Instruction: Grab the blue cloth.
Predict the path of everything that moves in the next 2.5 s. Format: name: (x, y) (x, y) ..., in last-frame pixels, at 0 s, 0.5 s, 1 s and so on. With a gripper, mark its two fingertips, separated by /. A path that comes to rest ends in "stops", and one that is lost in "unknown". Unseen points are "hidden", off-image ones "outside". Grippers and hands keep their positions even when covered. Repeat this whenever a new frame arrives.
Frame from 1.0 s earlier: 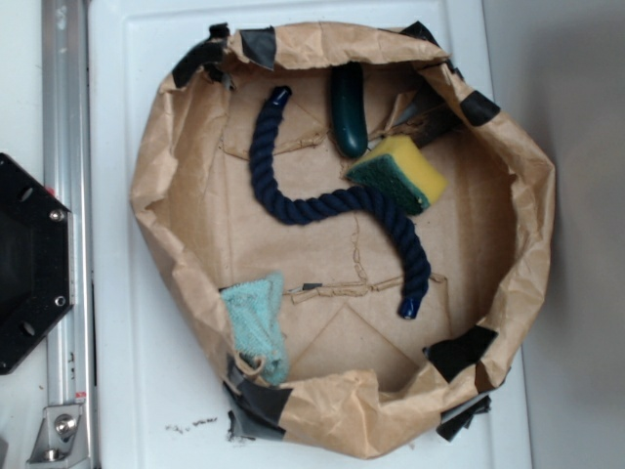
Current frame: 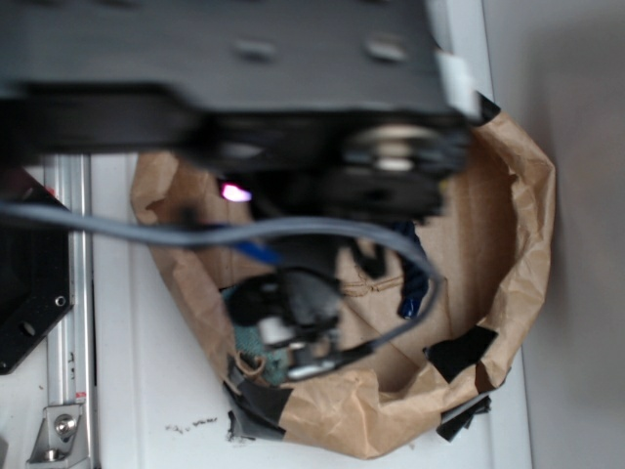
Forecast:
light blue cloth: (255, 325) (255, 325) (253, 327) (241, 325) (230, 307) (237, 244)
black robot gripper: (235, 193)/(262, 276) (264, 208)/(289, 280) (251, 246)/(276, 303) (221, 277)/(243, 332) (226, 282)/(234, 304) (244, 223)/(253, 245)

